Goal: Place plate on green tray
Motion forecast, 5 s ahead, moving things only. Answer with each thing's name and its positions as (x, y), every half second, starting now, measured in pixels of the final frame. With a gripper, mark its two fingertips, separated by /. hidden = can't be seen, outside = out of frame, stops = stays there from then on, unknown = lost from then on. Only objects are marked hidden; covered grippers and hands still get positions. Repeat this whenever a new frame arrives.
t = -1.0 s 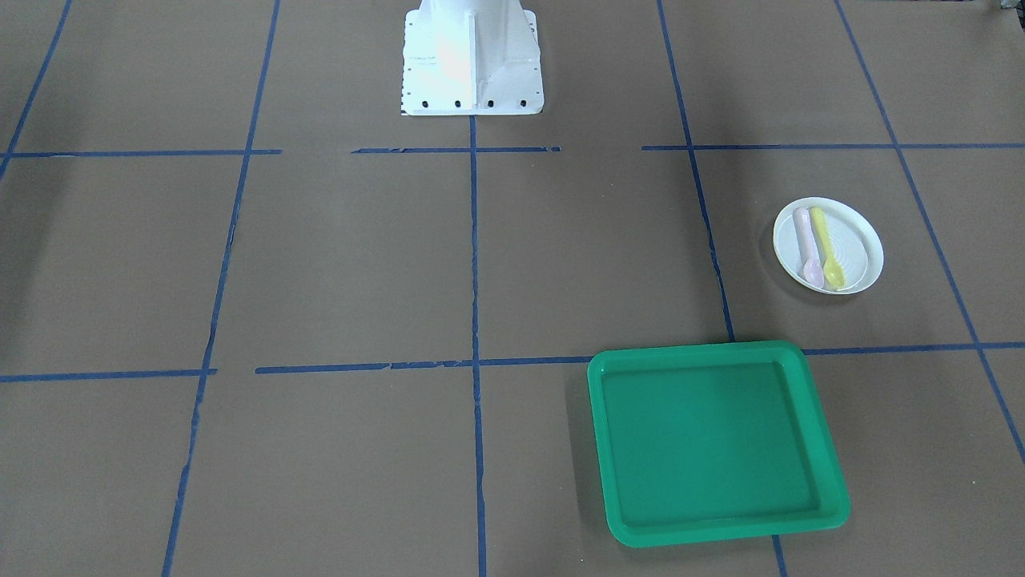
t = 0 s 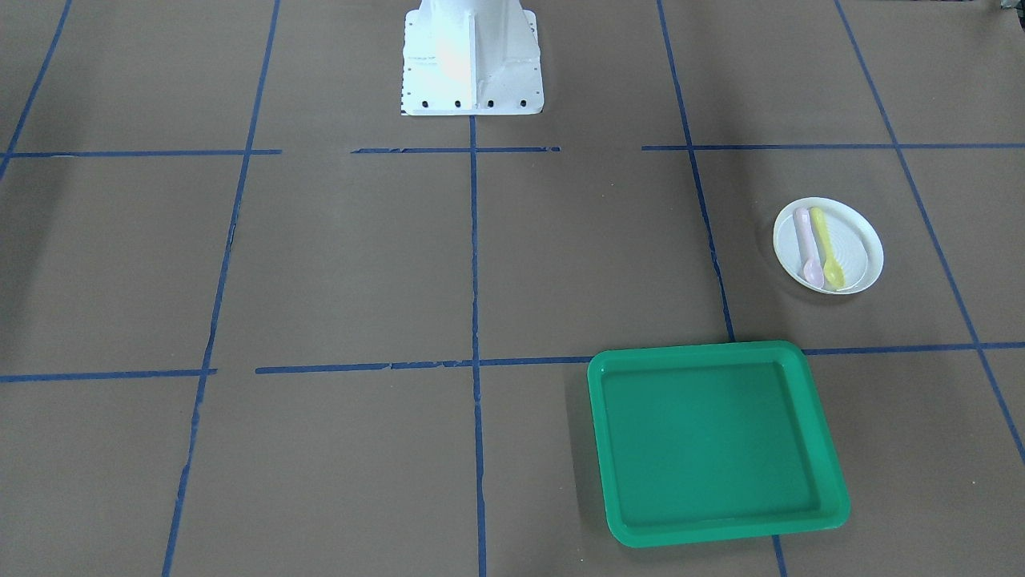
white plate with two spoons: (828, 245) (828, 245) (827, 245) (826, 245) (819, 252) (801, 271) (783, 290) (762, 327) (739, 381) (716, 434) (714, 436)
black robot gripper: outside (975, 204)/(979, 212) (938, 217)/(941, 225) (896, 233)/(899, 240) (864, 250)/(867, 256) (852, 267)/(855, 275) (840, 284)/(843, 293) (821, 319)/(825, 328) (797, 369)/(800, 379) (774, 418)/(778, 427) (825, 371)/(828, 381)

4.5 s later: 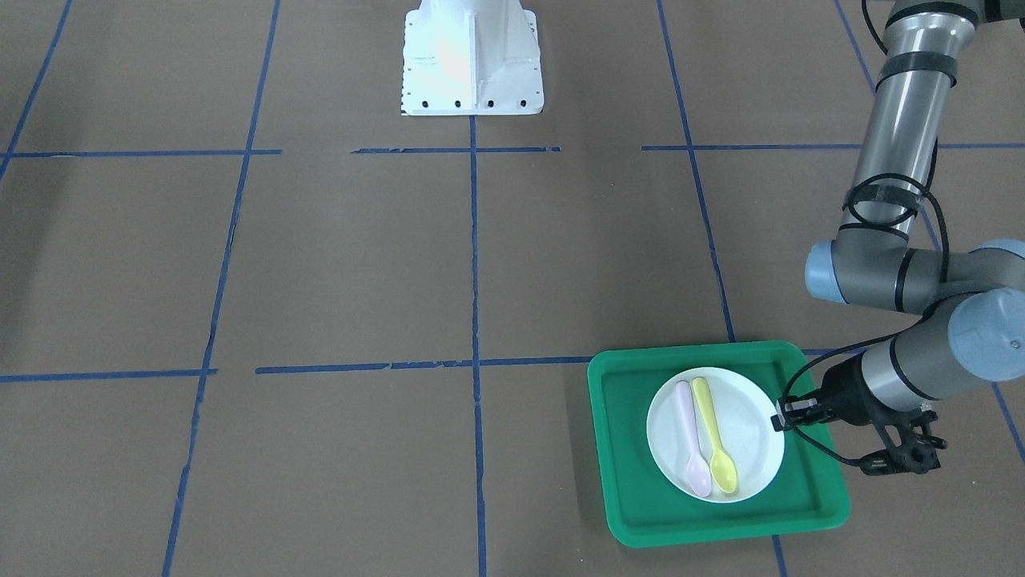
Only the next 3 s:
black robot gripper: (774, 418)/(777, 428) (824, 371)/(828, 382) (874, 325)/(878, 335) (915, 287)/(919, 298) outside outside outside

